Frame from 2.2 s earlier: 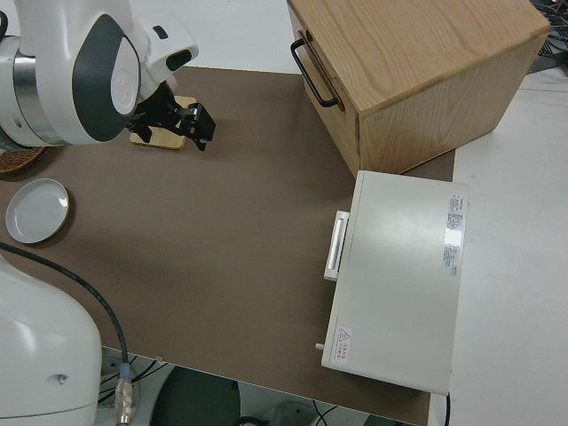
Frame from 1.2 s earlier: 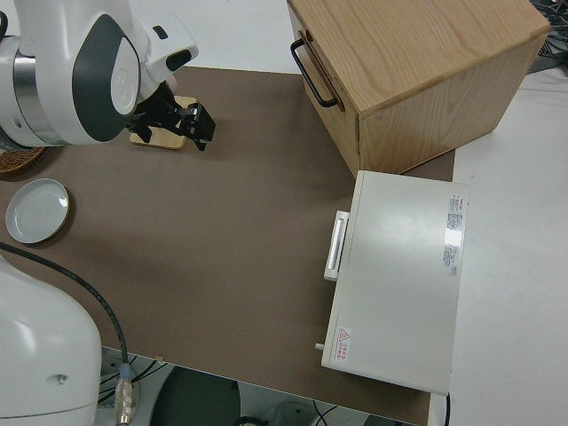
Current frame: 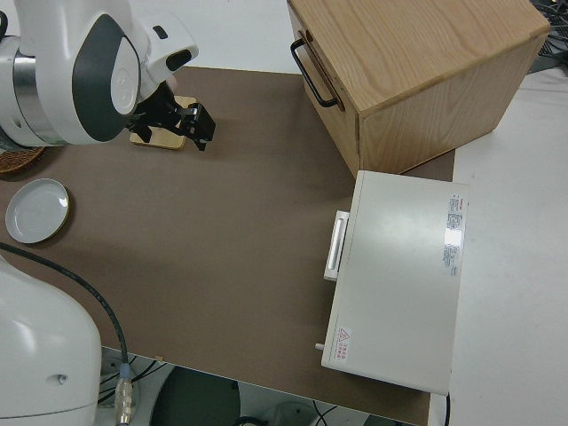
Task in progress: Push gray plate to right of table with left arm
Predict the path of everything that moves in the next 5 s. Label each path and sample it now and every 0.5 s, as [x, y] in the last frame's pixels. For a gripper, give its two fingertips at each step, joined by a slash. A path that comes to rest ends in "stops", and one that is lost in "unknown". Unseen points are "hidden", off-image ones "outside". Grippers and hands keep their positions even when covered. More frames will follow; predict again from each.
gray plate: [37, 211] [37, 211] [37, 211] [37, 211] [37, 211] [39, 213] [42, 216] [53, 218] [72, 220] [87, 223] [102, 227]
left gripper: outside outside outside outside [14, 217]/[16, 212] [15, 219]/[17, 215] [16, 222]/[18, 217] [27, 225]/[29, 221] [44, 229]/[46, 224] [59, 233]/[60, 229] [73, 238]/[74, 233]

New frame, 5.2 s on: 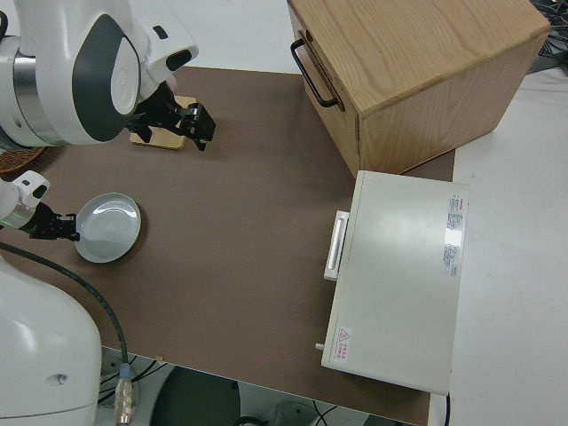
gray plate: [107, 228] [126, 233] [144, 237] [162, 241] [170, 241] stops
left gripper: [78, 240]/[79, 235] [96, 245]/[97, 241] [114, 251]/[115, 246] [132, 256]/[133, 251] [139, 256]/[140, 251] [132, 242]/[133, 238] [119, 224]/[120, 219] [96, 204]/[98, 200] [54, 183]/[56, 178] [26, 169]/[28, 164] outside

